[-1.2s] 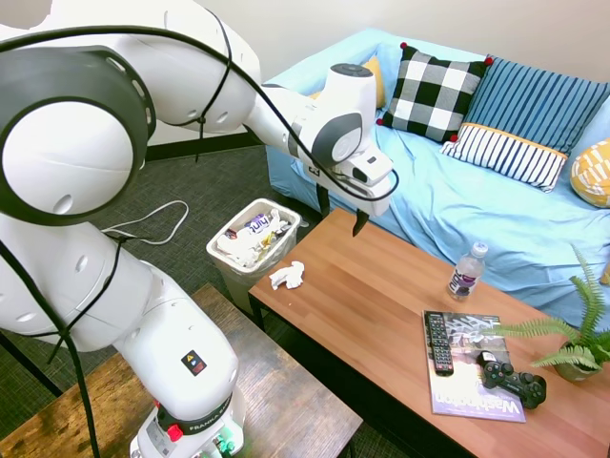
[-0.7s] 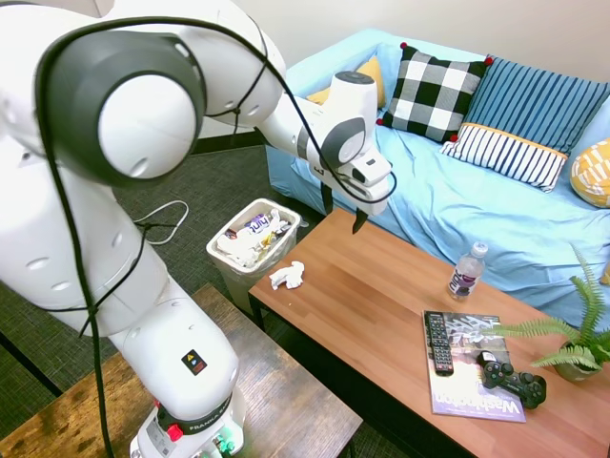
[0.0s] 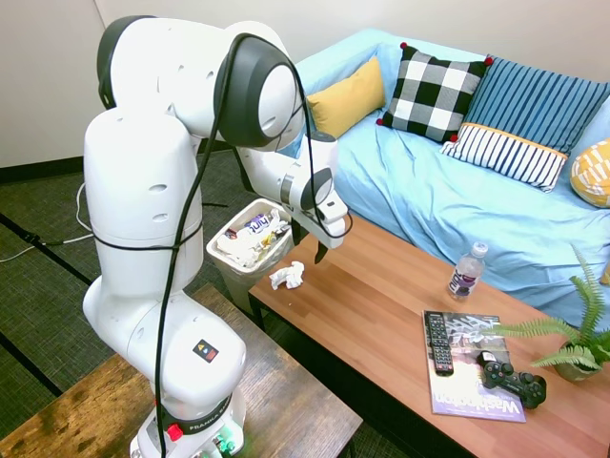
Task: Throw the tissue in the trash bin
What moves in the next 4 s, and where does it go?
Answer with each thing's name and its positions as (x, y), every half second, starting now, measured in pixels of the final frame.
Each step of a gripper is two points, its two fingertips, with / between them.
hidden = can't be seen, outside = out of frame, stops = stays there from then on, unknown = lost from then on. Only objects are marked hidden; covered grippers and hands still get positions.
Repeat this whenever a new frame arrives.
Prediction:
crumpled white tissue: (288, 276) (288, 276) (288, 276) (286, 275) (288, 267) (282, 235) (259, 214) (249, 212) (250, 213)
robot gripper: (296, 245)/(315, 264) (292, 254)/(311, 271) (287, 263)/(306, 279) (285, 267)/(300, 281) (291, 262)/(299, 272) (286, 232)/(291, 240) (263, 210)/(268, 217) (253, 207)/(259, 215) (253, 207)/(260, 216)

